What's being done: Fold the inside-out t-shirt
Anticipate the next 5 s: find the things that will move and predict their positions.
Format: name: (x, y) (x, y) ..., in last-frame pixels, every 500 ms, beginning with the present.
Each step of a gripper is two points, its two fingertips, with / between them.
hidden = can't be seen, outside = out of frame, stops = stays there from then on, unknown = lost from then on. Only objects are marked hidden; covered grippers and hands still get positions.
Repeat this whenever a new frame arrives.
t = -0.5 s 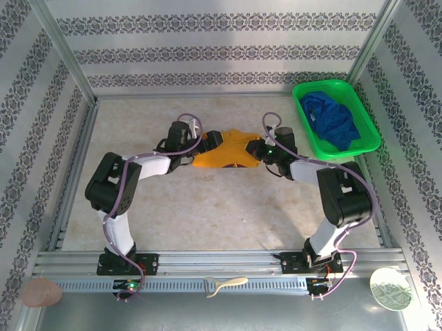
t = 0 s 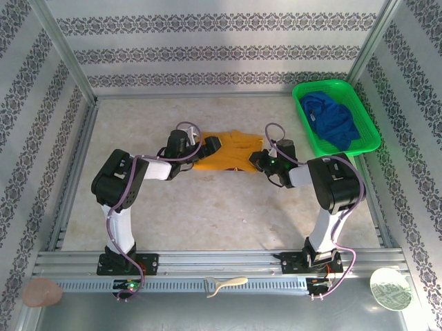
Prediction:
orange t-shirt: (228, 151) (227, 149) (227, 147) (227, 147) (228, 148) (211, 145) (180, 139) (149, 134) stops
robot's left gripper: (207, 150)/(220, 143) (207, 133)/(219, 125) (199, 129)/(211, 120) (186, 139)/(202, 129) (196, 157)/(211, 150) (185, 151)/(186, 150) (130, 141)/(134, 139) (93, 128)/(114, 118) (103, 141)/(127, 132) (125, 164)/(149, 161) (131, 159)/(155, 159)
robot's right gripper: (249, 158)/(249, 158) (248, 138)/(248, 138) (248, 127)/(248, 127) (249, 142)/(249, 143) (246, 153)/(246, 153) (257, 133)/(260, 137) (274, 143)/(282, 149) (277, 155)/(294, 165) (300, 149)/(323, 160) (293, 154)/(317, 158) (287, 157)/(310, 158)

